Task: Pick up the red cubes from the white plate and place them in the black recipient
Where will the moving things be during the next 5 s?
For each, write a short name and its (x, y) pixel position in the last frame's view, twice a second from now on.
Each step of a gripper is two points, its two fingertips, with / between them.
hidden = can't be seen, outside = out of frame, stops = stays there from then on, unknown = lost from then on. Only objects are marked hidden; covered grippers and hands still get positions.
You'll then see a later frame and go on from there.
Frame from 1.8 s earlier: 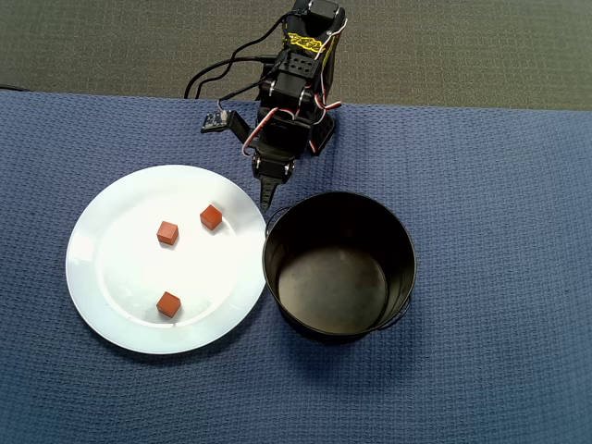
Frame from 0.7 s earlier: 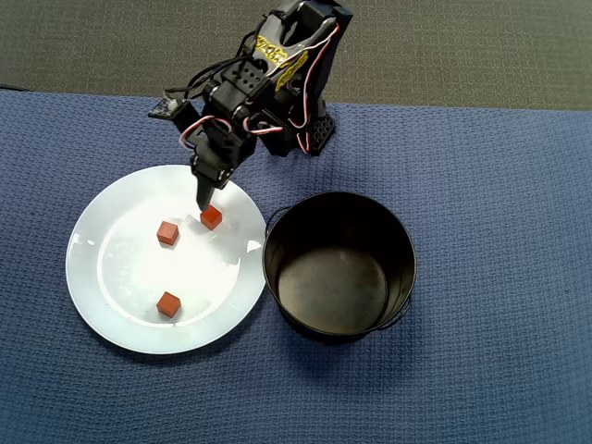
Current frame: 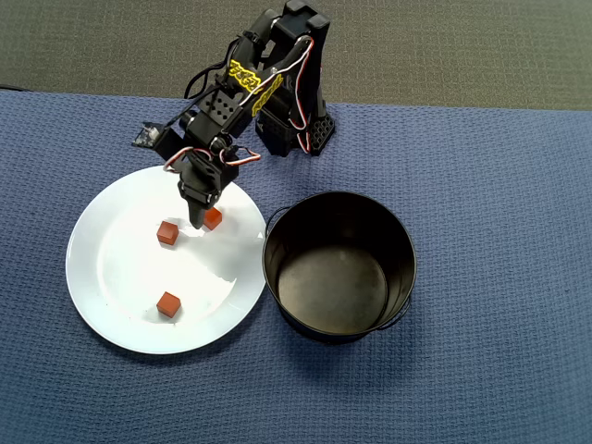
red cube: (211, 217) (211, 218) (211, 219) (223, 205) (327, 233) (345, 268) stops
red cube: (167, 233) (167, 233) (167, 233) (167, 233) (167, 233) (167, 233) (167, 233) (167, 233) (168, 232) (205, 230) (298, 233)
gripper: (214, 206)/(205, 220) (215, 213)/(206, 227) (213, 215)/(211, 217) (212, 195)/(210, 197) (329, 228)/(329, 233) (221, 222)/(209, 246) (168, 222)/(156, 243) (172, 224)/(162, 242) (171, 227)/(166, 240) (171, 219)/(169, 222) (295, 233)/(295, 235)

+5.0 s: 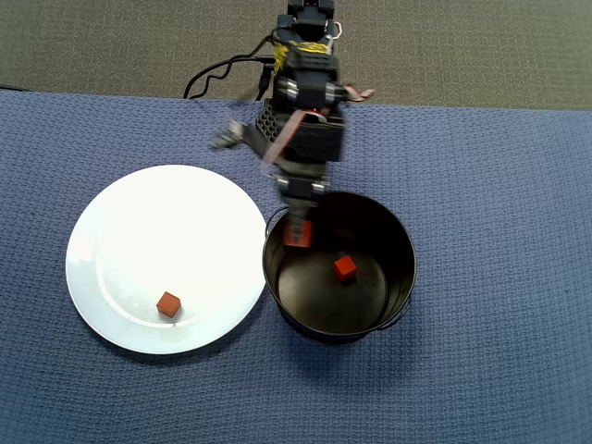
red cube: (298, 233) (362, 288) stops
red cube: (168, 304) (168, 304) (168, 304) (168, 304) (168, 304) (168, 304) (168, 304) (169, 305) (172, 301) (197, 278) (249, 256)
gripper: (295, 233)/(295, 235) (216, 237)/(203, 262) (166, 245)/(149, 268) (167, 260)/(151, 283) (165, 264)/(149, 288) (168, 274)/(154, 296) (164, 283)/(153, 299) (169, 294)/(158, 310) (175, 298)/(171, 304) (164, 275)/(162, 277) (263, 253)/(262, 255)

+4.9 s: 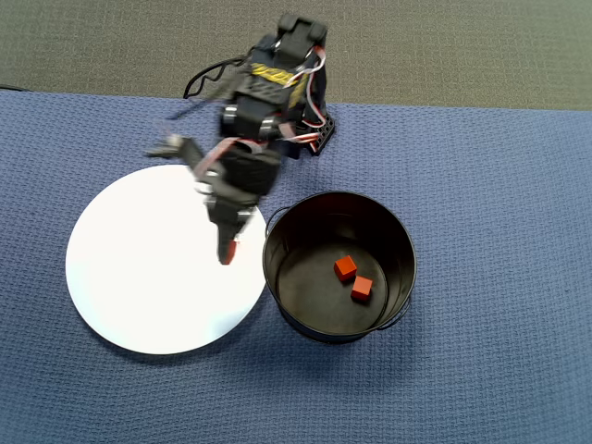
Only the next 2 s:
red cube: (362, 288) (362, 288) (364, 265) stops
red cube: (227, 251) (340, 276) (320, 308) stops
gripper: (232, 254)/(230, 256) (329, 246)/(331, 260) (282, 208)/(281, 218) (281, 199)/(281, 205) (279, 203)/(279, 209)

